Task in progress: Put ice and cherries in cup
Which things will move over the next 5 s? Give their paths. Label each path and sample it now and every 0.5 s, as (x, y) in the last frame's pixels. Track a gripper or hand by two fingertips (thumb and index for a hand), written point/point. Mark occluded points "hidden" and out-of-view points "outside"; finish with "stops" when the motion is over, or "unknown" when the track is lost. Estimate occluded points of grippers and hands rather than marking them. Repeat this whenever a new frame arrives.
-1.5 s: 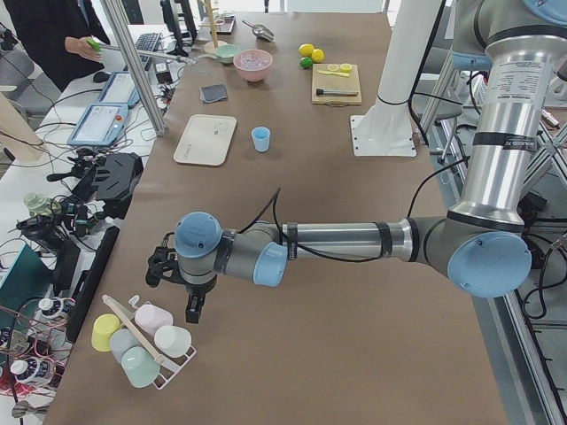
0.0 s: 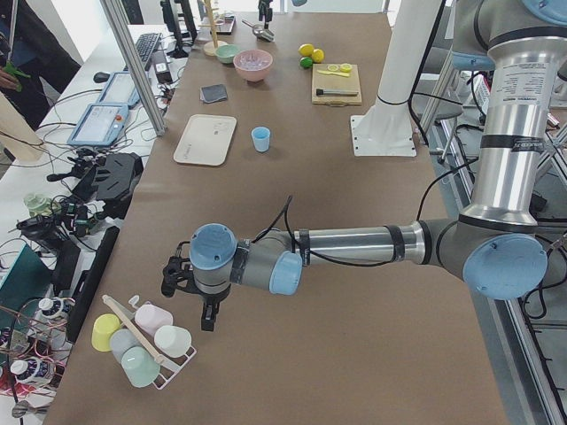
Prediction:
clear ice cube: (255, 66) (255, 66) (255, 66) (255, 66) (255, 66) (255, 66) (255, 66) (251, 65) (247, 66) (255, 91) (262, 116)
hand on the left: (16, 78)/(20, 86) (28, 61)/(32, 68) (40, 43)/(45, 51) (36, 41)/(42, 50) (29, 41)/(34, 52) (28, 35)/(35, 46) (32, 24)/(41, 35) outside outside outside outside
robot's right gripper: (266, 28)/(261, 21) (267, 55)/(261, 47) (262, 66)/(256, 57) (260, 68)/(255, 61) (258, 69)/(254, 63) (257, 71)/(254, 67) (256, 73)/(255, 70) (249, 66)/(248, 64) (247, 68)/(247, 65) (258, 103)/(258, 100) (263, 121)/(263, 118)

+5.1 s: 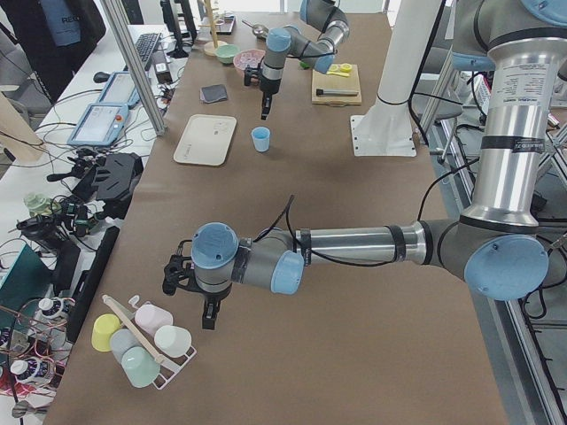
hand on the right: outside outside outside (89, 41)/(96, 48) (110, 44)/(117, 51) outside outside outside outside outside outside
robot's right gripper: (262, 122)/(262, 119) (262, 127)/(262, 121) (261, 115)/(260, 104) (259, 80)/(255, 70) (258, 65)/(253, 54) (257, 59)/(251, 48) (257, 64)/(251, 53) (258, 67)/(253, 58) (258, 68)/(254, 62) stops

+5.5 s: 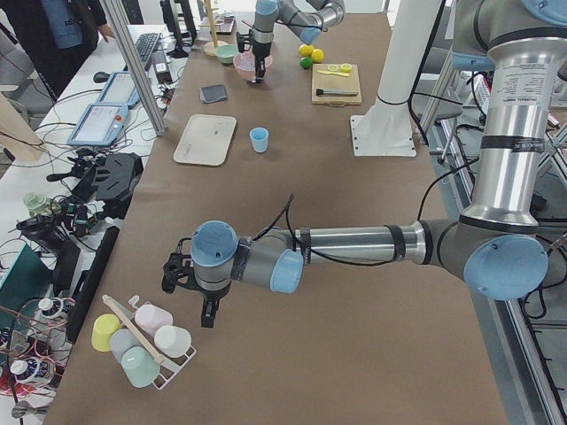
clear ice cube: (257, 81) (260, 107) (261, 127) (260, 134) hidden hidden hidden hidden hidden hidden hidden
hand on the right: (105, 39)/(114, 39) (106, 41)/(115, 41) (106, 43)/(115, 42) (106, 43)/(115, 42) (101, 46)/(111, 45) (74, 59)/(88, 60) outside outside outside outside outside
robot's right gripper: (260, 95)/(259, 92) (262, 119)/(262, 116) (263, 128)/(262, 124) (263, 129)/(262, 122) (258, 106)/(255, 95) (248, 71)/(243, 59) (248, 65)/(242, 52) stops

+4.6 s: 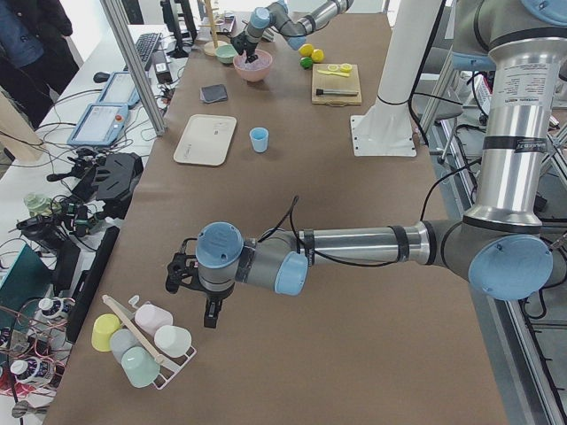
hand on the left: outside outside outside (7, 2)/(11, 6) (5, 3)/(9, 8) (9, 2)/(14, 7) (13, 2)/(18, 5) (16, 1)/(22, 4) stops

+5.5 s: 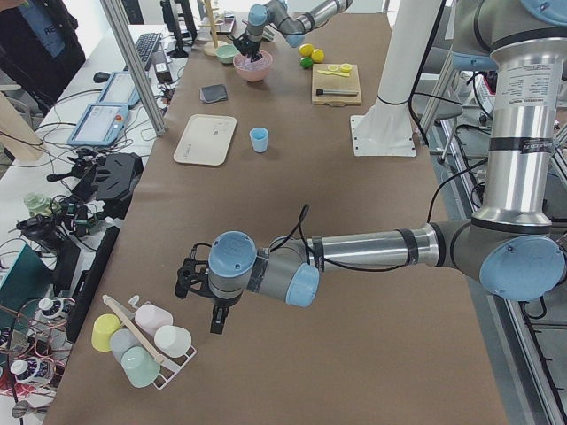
clear ice cube: (253, 64) (253, 64) (253, 64) (253, 64) (253, 67) (256, 82) (260, 97) (259, 114) (258, 132) hidden hidden
hand on the left: (18, 0)/(25, 3) (7, 1)/(12, 3) (3, 5)/(7, 10) (4, 7)/(8, 13) (5, 8)/(10, 14) (4, 8)/(8, 15) (4, 9)/(7, 15) outside outside (6, 19)/(9, 27) (8, 22)/(12, 29)
robot's left gripper: (218, 324)/(226, 291) (217, 324)/(226, 290) (217, 324)/(225, 290) (218, 325)/(226, 292) (215, 320)/(224, 287) (216, 293)/(227, 261) (223, 294)/(233, 262) (229, 299)/(239, 267) (233, 302)/(242, 270) (236, 305)/(245, 272) (239, 309)/(248, 275)
robot's right gripper: (252, 62)/(249, 58) (251, 63)/(247, 58) (250, 65)/(245, 60) (248, 56)/(245, 52) (253, 72)/(251, 68) (263, 92)/(264, 88) (260, 103)/(262, 100) (256, 120)/(257, 117) (258, 133)/(258, 130) (255, 132)/(256, 127) (254, 103)/(256, 92)

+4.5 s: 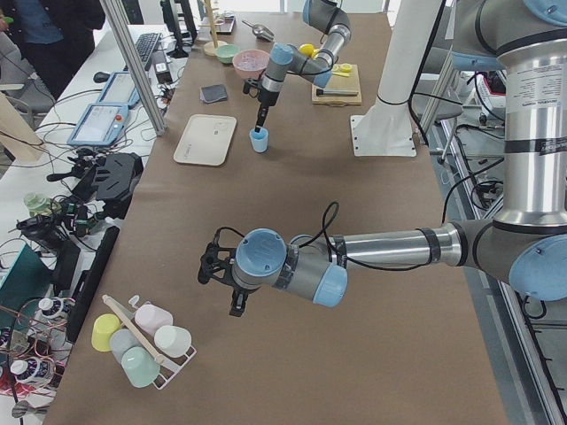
hand on the left: (6, 19)/(9, 27) (8, 22)/(12, 29) (11, 24)/(15, 32) (12, 26)/(17, 35) (12, 29)/(18, 37) outside outside outside outside outside outside
robot's left gripper: (237, 305)/(245, 272) (239, 309)/(248, 275) (243, 316)/(250, 282) (248, 329)/(254, 294) (247, 335)/(252, 300) (244, 341)/(250, 307) (241, 321)/(248, 289) (242, 278)/(252, 252) (264, 258)/(271, 235) (276, 257)/(283, 235) (289, 259)/(296, 238)
robot's right gripper: (255, 132)/(256, 126) (254, 102)/(256, 91) (262, 53)/(258, 44) (267, 24)/(261, 16) (284, 9)/(278, 2) (289, 7)/(284, 0) (291, 6)/outside (290, 1)/outside outside stops

